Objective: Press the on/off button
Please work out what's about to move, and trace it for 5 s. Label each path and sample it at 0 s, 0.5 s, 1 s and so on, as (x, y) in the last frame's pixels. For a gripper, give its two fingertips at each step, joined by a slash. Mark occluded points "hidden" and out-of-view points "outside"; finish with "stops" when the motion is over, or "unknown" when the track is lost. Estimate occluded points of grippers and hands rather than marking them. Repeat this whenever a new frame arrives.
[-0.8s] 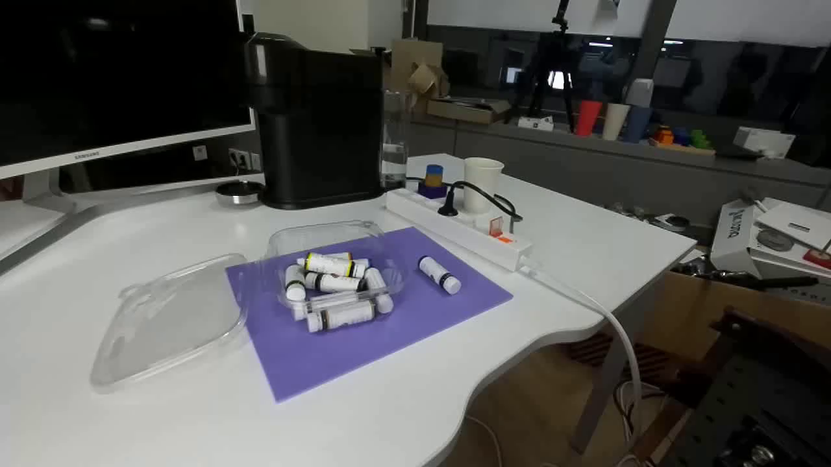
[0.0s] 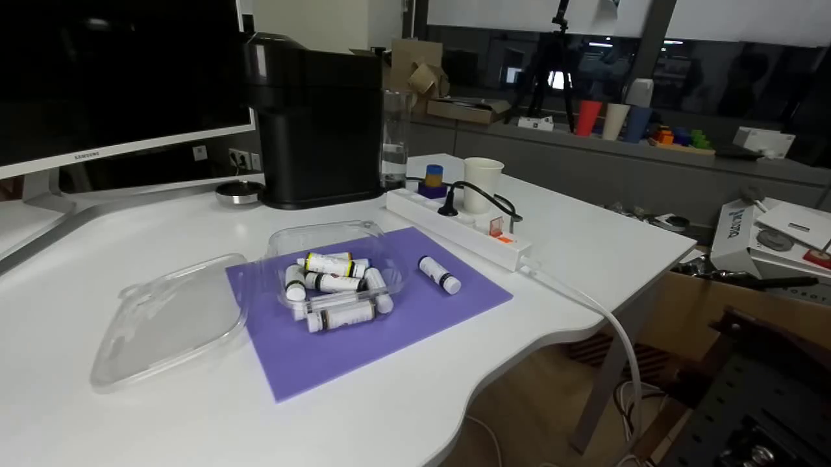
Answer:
black robot gripper: outside outside (479, 72)/(528, 73) (498, 128)/(537, 125) (500, 150)/(536, 143) (499, 177)/(528, 167) (510, 215)/(520, 211) (509, 227)/(515, 224) (506, 235)/(510, 232) (501, 241)/(507, 238) (501, 242)/(506, 240)

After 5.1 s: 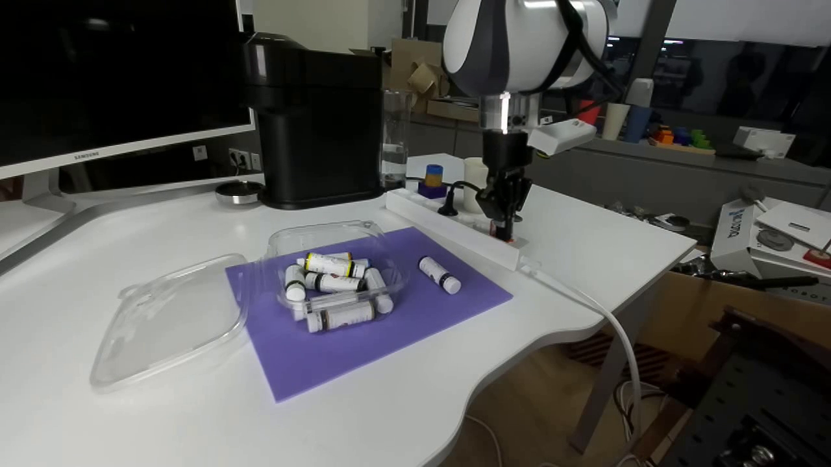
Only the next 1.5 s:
black robot gripper: (501, 243)/(506, 240) (493, 229)/(507, 223) (484, 216)/(507, 206) (478, 205)/(508, 192)

